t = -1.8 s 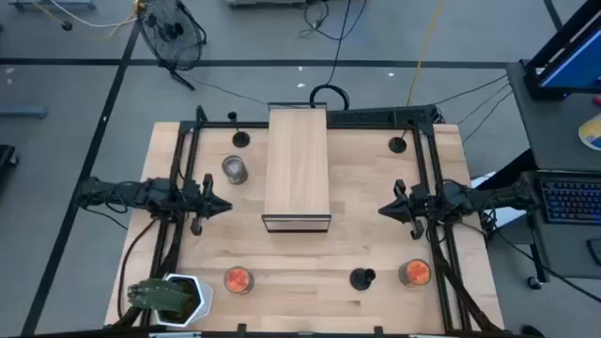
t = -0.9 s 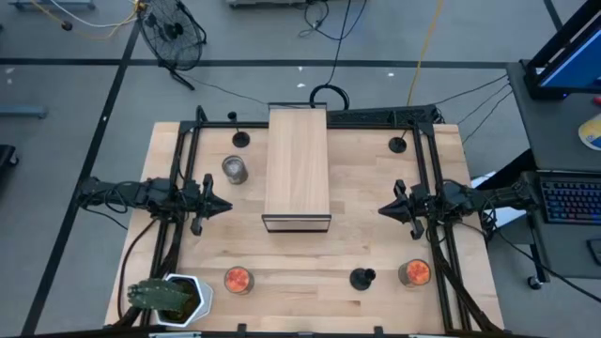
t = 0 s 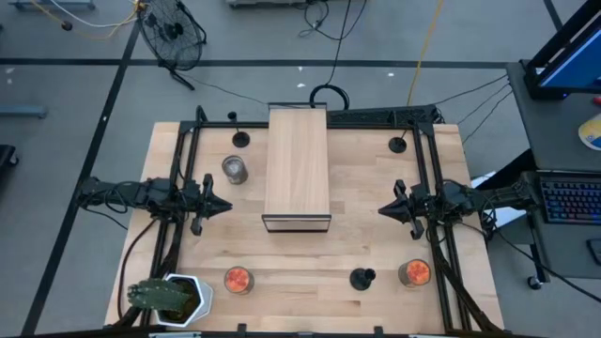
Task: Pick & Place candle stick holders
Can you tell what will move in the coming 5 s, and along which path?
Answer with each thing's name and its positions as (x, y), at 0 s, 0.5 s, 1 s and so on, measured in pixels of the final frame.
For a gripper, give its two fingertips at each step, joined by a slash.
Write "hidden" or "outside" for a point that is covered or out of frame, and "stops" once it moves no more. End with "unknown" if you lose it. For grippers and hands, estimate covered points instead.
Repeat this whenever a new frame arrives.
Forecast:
robot's left gripper: (233, 206)/(232, 209) (233, 206)/(232, 209) (233, 201)/(233, 204) (220, 174)/(219, 176) (223, 165)/(223, 167) (225, 134)/(227, 135) (236, 114)/(238, 114) (234, 112)/(236, 112) (234, 107)/(236, 106) (229, 102)/(232, 102) (230, 101)/(234, 101)
robot's right gripper: (377, 213)/(377, 213) (377, 207)/(377, 207) (377, 207)/(377, 207) (376, 205)/(376, 205) (378, 194)/(378, 194) stops

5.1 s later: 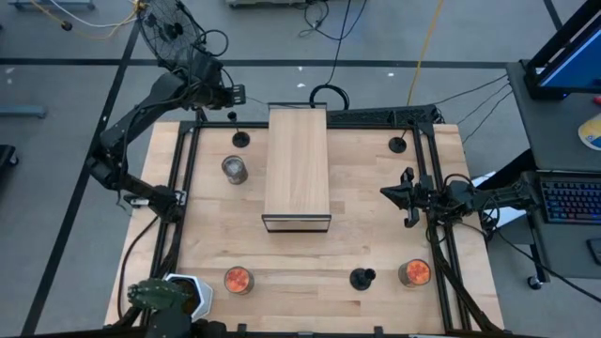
robot's left gripper: (230, 101)/(234, 101) (227, 102)/(236, 101) (226, 101)/(236, 101) (218, 120)/(229, 121) (211, 144)/(222, 145) (216, 158)/(227, 158) (217, 162)/(227, 160) (220, 166)/(230, 164) (222, 167)/(232, 165) (224, 170)/(234, 169) (225, 170)/(227, 170)

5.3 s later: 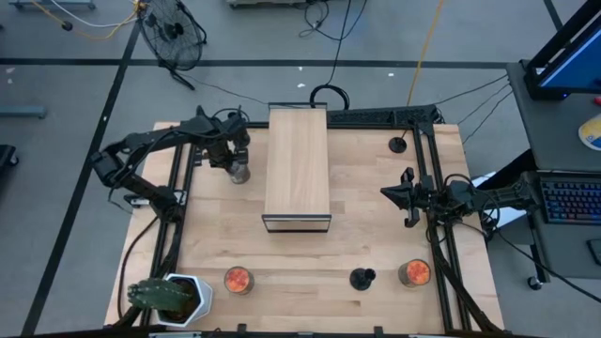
silver glass candle holder: (239, 171) (239, 168) (241, 158) (247, 143) (262, 144) (271, 150) (277, 156) (279, 162) stops
robot's left gripper: (225, 170)/(226, 170) (225, 165)/(225, 165) (228, 161)/(228, 161) (234, 142)/(234, 142) (250, 141)/(250, 141) (262, 147)/(262, 147) (264, 152)/(264, 152) (266, 159)/(266, 159) stops
robot's right gripper: (379, 193)/(379, 193) (379, 193)/(379, 192) (379, 193)/(379, 192) (379, 193)/(379, 192) (386, 186)/(386, 186) (395, 178)/(395, 177) (386, 176)/(386, 176) (343, 181)/(345, 166) (309, 176)/(317, 150) (286, 180)/(291, 150) (274, 178)/(279, 149)

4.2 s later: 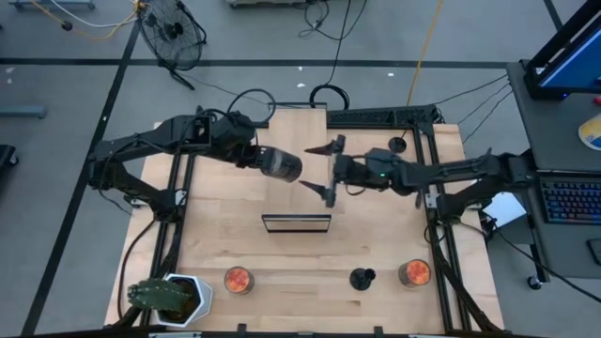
silver glass candle holder: (281, 164) (281, 164) (281, 164) (282, 164) (282, 163) (283, 164) (285, 164) (290, 163) (300, 169) (306, 184) (305, 194)
robot's left gripper: (268, 159)/(268, 159) (270, 159)/(270, 159) (269, 159)/(269, 159) (269, 158)/(269, 158) (269, 157)/(270, 158) (267, 154)/(271, 155) (266, 145)/(270, 146) (250, 144)/(255, 145) (243, 142)/(247, 144) (243, 152)/(248, 154) (243, 158)/(248, 160)
robot's right gripper: (298, 179)/(304, 150) (279, 178)/(284, 149) (274, 178)/(279, 149) (274, 176)/(278, 150) (274, 176)/(279, 150) (275, 177)/(280, 152) (275, 174)/(281, 150) (280, 172)/(287, 148) (293, 179)/(300, 157) (299, 197)/(305, 175) (298, 204)/(303, 182)

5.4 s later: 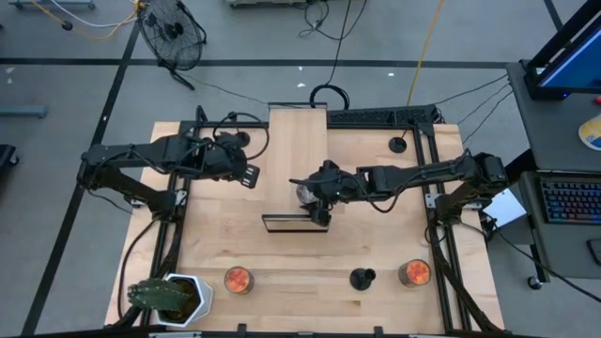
robot's left gripper: (244, 163)/(249, 165) (244, 163)/(249, 165) (245, 163)/(250, 165) (245, 166)/(250, 168) (247, 179)/(251, 183) (240, 215)/(242, 220) (241, 233)/(244, 238) (236, 248)/(239, 254) (228, 252)/(236, 267) (227, 255)/(235, 270) (228, 262)/(235, 276)
robot's right gripper: (300, 205)/(306, 182) (300, 205)/(307, 182) (305, 197)/(311, 172) (318, 183)/(324, 161) (335, 169)/(336, 167) (350, 166)/(350, 166) (365, 175)/(365, 175) (372, 189)/(372, 189) (374, 197)/(374, 197) stops

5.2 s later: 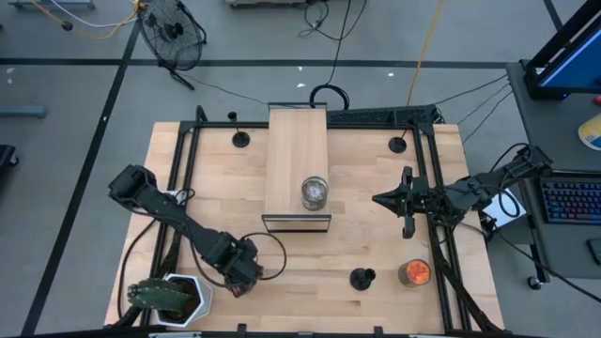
orange glass candle holder: (239, 282) (241, 283) (245, 284) (252, 276) (265, 260) (274, 240) (269, 207) (265, 194) (273, 190) (280, 188) (281, 191)
robot's left gripper: (230, 266)/(234, 275) (231, 270)/(231, 270) (232, 271)/(232, 271) (246, 268)/(246, 268) (263, 263)/(263, 263) (259, 228)/(259, 228) (255, 195)/(255, 195) (249, 184)/(249, 184) (257, 176)/(257, 176) (266, 178)/(266, 178) (268, 180)/(268, 180)
robot's right gripper: (374, 197)/(374, 197) (374, 197)/(374, 197) (374, 197)/(374, 197) (374, 197)/(374, 197) (374, 197)/(374, 197) (373, 197)/(373, 197) (373, 197)/(373, 197) (376, 196)/(376, 196) (383, 206)/(383, 206) stops

